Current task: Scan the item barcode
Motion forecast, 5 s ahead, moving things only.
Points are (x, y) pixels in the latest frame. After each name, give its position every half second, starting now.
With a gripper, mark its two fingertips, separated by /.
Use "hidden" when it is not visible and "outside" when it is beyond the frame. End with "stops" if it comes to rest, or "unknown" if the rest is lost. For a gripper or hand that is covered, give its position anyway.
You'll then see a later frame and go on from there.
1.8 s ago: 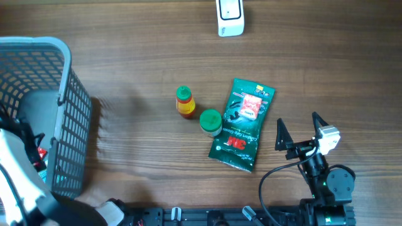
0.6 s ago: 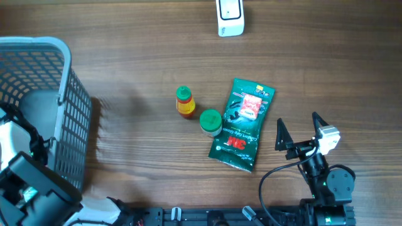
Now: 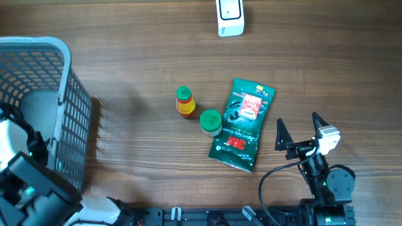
light teal packet: (35, 176) (44, 141) (44, 137) (45, 132) (45, 128) (20, 84) (157, 62) (200, 79) (234, 92) stops
robot's left gripper: (41, 166)/(41, 166) (37, 135)/(37, 135) (44, 144)/(38, 120) (48, 147)/(42, 118) (49, 134)/(48, 132) (10, 86)/(9, 85) (163, 65)/(164, 64) (236, 81)/(237, 81) (229, 95)/(246, 94) (231, 66)/(232, 66) (83, 42)/(114, 26)

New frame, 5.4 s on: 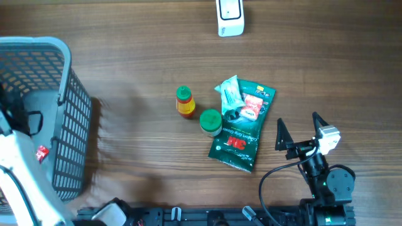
red stick sachet: (28, 170) (28, 170) (28, 170) (28, 170) (28, 171) (28, 172) (19, 133) (176, 67) (259, 90) (284, 112) (289, 117)
robot's left gripper: (9, 115)/(8, 112) (42, 149)/(37, 119) (46, 153)/(43, 125) (49, 164)/(40, 139) (44, 175)/(31, 152) (37, 178)/(31, 171) (22, 135)/(22, 135) (145, 35)/(145, 35) (273, 92)/(273, 92) (271, 108)/(275, 108) (247, 96)/(253, 97)

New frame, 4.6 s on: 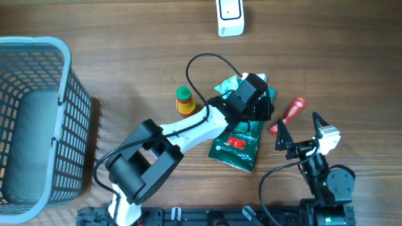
robot's left gripper: (271, 108)/(275, 108) (239, 83)/(248, 86) (106, 78)/(152, 83) (64, 99)/(114, 95) (40, 124)/(92, 117) (40, 125)/(91, 118) outside/(35, 142) stops
robot's right gripper: (280, 119)/(312, 113) (280, 119)/(312, 113) (280, 119)/(312, 113) (280, 119)/(312, 113) (280, 119)/(312, 113) (282, 118)/(310, 114) (273, 110)/(294, 118) (281, 93)/(299, 118) (292, 112)/(303, 138) (297, 109)/(302, 126) (290, 111)/(290, 111)

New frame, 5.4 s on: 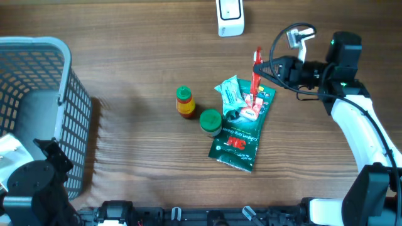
red stick sachet: (256, 77) (249, 74) (250, 74) (262, 77) (270, 76) (265, 57) (253, 28) (242, 9) (360, 76) (398, 103) (401, 106)
robot's right gripper: (254, 69)/(254, 68) (242, 66)/(242, 66) (242, 63)/(242, 63) (258, 56)/(258, 57) (275, 73)/(275, 74) (281, 67)/(281, 68) (261, 17)/(261, 18) (247, 4)/(247, 4) (372, 51)/(371, 52) outside (273, 54)/(301, 56)

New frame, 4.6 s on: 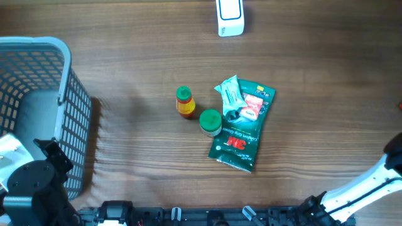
light teal packet: (231, 95) (231, 95) (231, 95) (231, 95) (230, 95) (224, 90) stops
small red and white pack: (252, 107) (252, 107) (252, 107) (252, 107) (250, 109) (251, 108) (236, 107) (231, 93) (230, 75) hidden hidden
robot's right gripper: outside (260, 59)/(287, 53) (253, 86)/(265, 78) (250, 98)/(253, 96) (250, 104)/(251, 103) (254, 98)/(255, 98) (239, 105)/(239, 106) (242, 106)/(243, 107) (241, 66)/(242, 67) (233, 20)/(234, 20) outside

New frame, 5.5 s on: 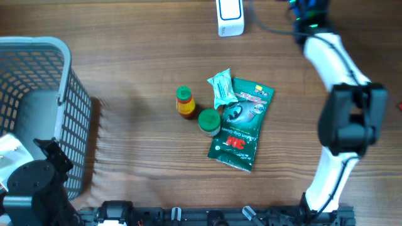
light teal packet: (222, 89) (222, 89) (222, 89) (224, 89) (233, 90) (246, 93) (239, 93) (220, 89) (224, 91) (243, 96) (254, 99)
robot's right gripper: outside outside (369, 16)/(396, 39) (225, 84)/(245, 93) (225, 94)/(226, 95) (255, 97)/(256, 98) (247, 98)/(247, 100) (222, 94)/(222, 96) (241, 95)/(241, 97) (258, 95)/(258, 95) (261, 89)/(261, 90)

